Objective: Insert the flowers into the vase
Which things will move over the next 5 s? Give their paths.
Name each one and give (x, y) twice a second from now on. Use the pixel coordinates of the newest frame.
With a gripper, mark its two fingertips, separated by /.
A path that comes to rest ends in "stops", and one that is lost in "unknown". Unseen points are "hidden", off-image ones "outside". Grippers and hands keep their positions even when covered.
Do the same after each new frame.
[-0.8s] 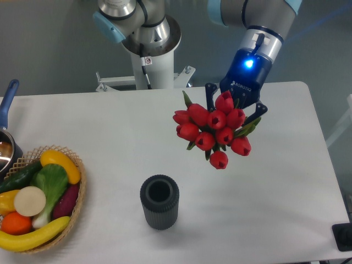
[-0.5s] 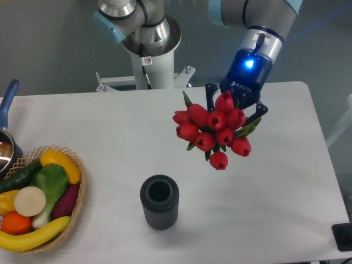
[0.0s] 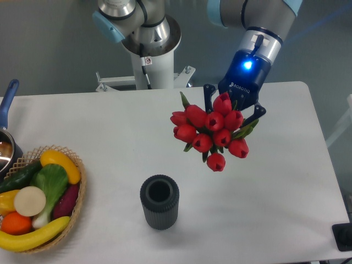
red tulip bouquet: (211, 131) (211, 132) (197, 122) (174, 116) (150, 126) (141, 138) (142, 151) (151, 168) (160, 174) (164, 180) (164, 184)
gripper: (221, 143)/(209, 138) (222, 144)/(210, 139) (207, 139)/(194, 132) (183, 141)/(173, 132) (155, 155)/(146, 146) (146, 165)/(137, 155) (147, 173)/(139, 163) (152, 185)/(144, 175) (165, 191)/(157, 181) (165, 192)/(157, 183) (164, 198)/(156, 188)

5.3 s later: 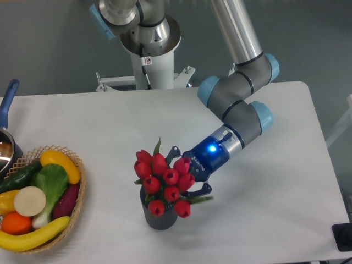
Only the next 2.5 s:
gripper: (169, 203)/(155, 185) (179, 205)/(155, 176) (193, 196)/(168, 171) (231, 165)/(202, 148) (262, 109)/(229, 97) (280, 67)/(257, 48)

